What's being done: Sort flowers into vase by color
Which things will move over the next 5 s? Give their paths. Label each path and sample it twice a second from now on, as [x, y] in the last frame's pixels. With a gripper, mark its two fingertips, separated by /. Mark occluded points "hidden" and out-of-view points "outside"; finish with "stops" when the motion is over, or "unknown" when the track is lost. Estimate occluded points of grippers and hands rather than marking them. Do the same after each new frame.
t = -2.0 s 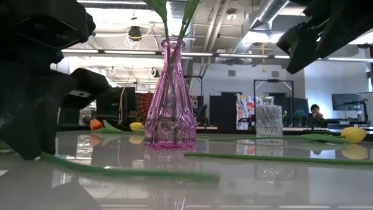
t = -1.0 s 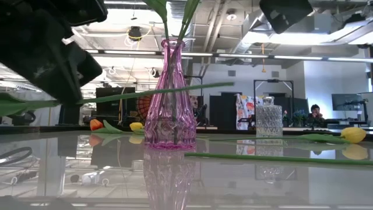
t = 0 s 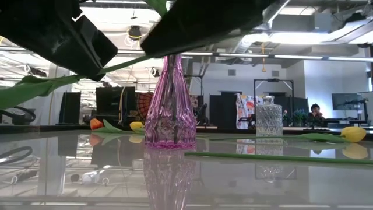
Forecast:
long green tulip stem with leaves: [90, 75] [90, 75] [89, 78] [85, 91] [79, 104] [76, 19] hidden hidden hidden hidden hidden
robot's left gripper: [98, 74]/[98, 74] [97, 74]/[97, 74] [100, 74]/[100, 74] [91, 91]/[91, 91] [65, 95]/[65, 95] [102, 34]/[102, 34] outside outside outside outside outside
robot's right gripper: [145, 46]/[154, 52] [169, 75]/[173, 77] [184, 91]/[184, 91] [179, 85]/[180, 85] [190, 98]/[190, 98] [179, 44]/[179, 44] outside outside outside outside outside

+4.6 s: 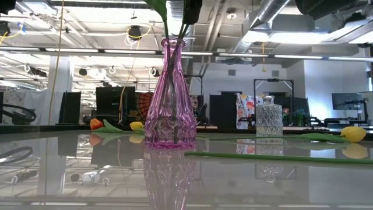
long green tulip stem with leaves: hidden hidden [166, 16] [169, 24] [172, 35] [170, 43] [169, 53] [167, 67] stops
pink glass vase: [171, 99] [171, 99] [171, 99] [174, 99] [176, 99] [170, 99] [166, 99] [164, 99] stops
robot's left gripper: outside outside outside outside outside outside [176, 3]/[176, 3] [178, 15]/[178, 14] [175, 10]/outside outside outside
robot's right gripper: outside outside outside/[227, 14] outside/[231, 16] outside/[228, 21] [186, 66]/[194, 76] [168, 91]/[181, 97] [168, 91]/[180, 96] [174, 97]/[184, 101] [214, 61]/[214, 70] [304, 66]/[284, 80]

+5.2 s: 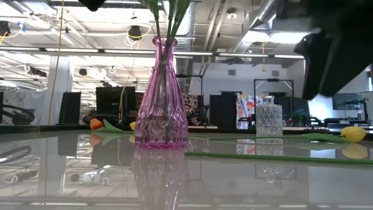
yellow tulip: [309, 137] [309, 137] [309, 137] [307, 137] [302, 136] [296, 135] [287, 107] [262, 51] [258, 31] [275, 39] [287, 43]
robot's left gripper: outside outside outside outside outside outside outside outside outside [75, 8]/outside outside
robot's right gripper: [316, 97]/[300, 99] [269, 116]/[266, 112] [255, 116]/[269, 116] [257, 106]/[280, 110] [270, 133]/[295, 135] [278, 146]/[295, 147] [295, 118]/[298, 118] [254, 36]/[254, 36] [264, 42]/[264, 42] [286, 40]/[286, 40] [286, 37]/[286, 37]

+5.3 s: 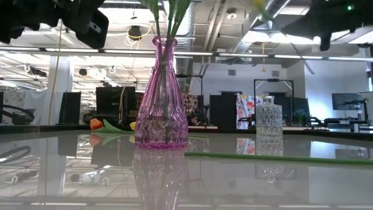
yellow tulip: [281, 32] [280, 34] [260, 42] [252, 53] [249, 60] [250, 68] stops
yellow tulip: [162, 131] [162, 131] [162, 131] [162, 131] [162, 131] [162, 131] [162, 131] [162, 131] [149, 126] [133, 121] [132, 82]
orange tulip: [113, 127] [113, 127] [113, 127] [113, 127] [113, 127] [113, 127] [113, 127] [113, 127] [102, 128] [88, 128] [82, 129]
robot's left gripper: outside outside [142, 4]/outside [135, 16]/outside [130, 27]/[118, 11] [127, 46]/[116, 32] [142, 95]/[141, 94] [160, 107]/[158, 108] [169, 134]/[166, 135] [161, 137]/[161, 137] [165, 78]/[165, 78]
robot's right gripper: [282, 30]/[282, 30] [280, 35]/[280, 35] [261, 46]/[261, 46] [253, 58]/[253, 58] [254, 68]/[256, 69] [256, 68]/[261, 73] [274, 57]/[274, 71] [266, 82]/[265, 94] [281, 115]/[276, 124] [280, 108]/[274, 118] [273, 88]/[268, 105]

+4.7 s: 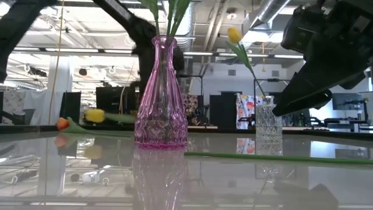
yellow tulip: [127, 119] [135, 57] [146, 33] [153, 28] [156, 30] [155, 32] [153, 31] [168, 14] [241, 10] [278, 26] [278, 37]
robot's left gripper: [154, 123]/[154, 123] [165, 45]/[165, 45] [167, 18]/[167, 18] [180, 23]/[180, 23] [181, 23]/[181, 23] [181, 24]/[181, 24] [180, 28]/[180, 28] [173, 19]/[174, 12] [148, 25]/[150, 19] [144, 56]/[143, 49] [144, 56]/[142, 48]
robot's right gripper: [279, 99]/[273, 113] [268, 75]/[260, 91] [230, 19]/outside [208, 10]/outside [196, 16]/[193, 4] [185, 32]/[182, 21] [183, 31]/[181, 26] [184, 12]/[184, 11] outside [267, 11]/[267, 11] [272, 39]/[272, 39]

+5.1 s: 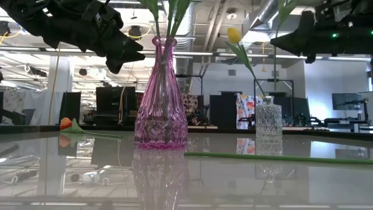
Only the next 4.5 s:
yellow tulip: [278, 38] [273, 44] [271, 58] [271, 72] [274, 77] [281, 74] stops
orange tulip: [281, 158] [281, 158] [281, 158] [281, 158] [281, 158] [281, 158] [281, 158] [281, 158] [287, 153] [277, 89]
robot's left gripper: [144, 57]/[143, 49] [144, 57]/[143, 50] [142, 61]/[141, 54] [141, 61]/[138, 53] [137, 66]/[134, 58] [131, 72]/[127, 65] [123, 96]/[118, 92] [123, 119]/[116, 117] [118, 121]/[109, 119] [116, 122]/[107, 119]
robot's right gripper: [271, 40]/[271, 41] [265, 47]/[265, 48] [261, 60]/[263, 63] [253, 77]/[260, 82] [271, 73]/[275, 80] [315, 25]/[305, 54] outside/[339, 112] outside outside [274, 75]/[274, 75]

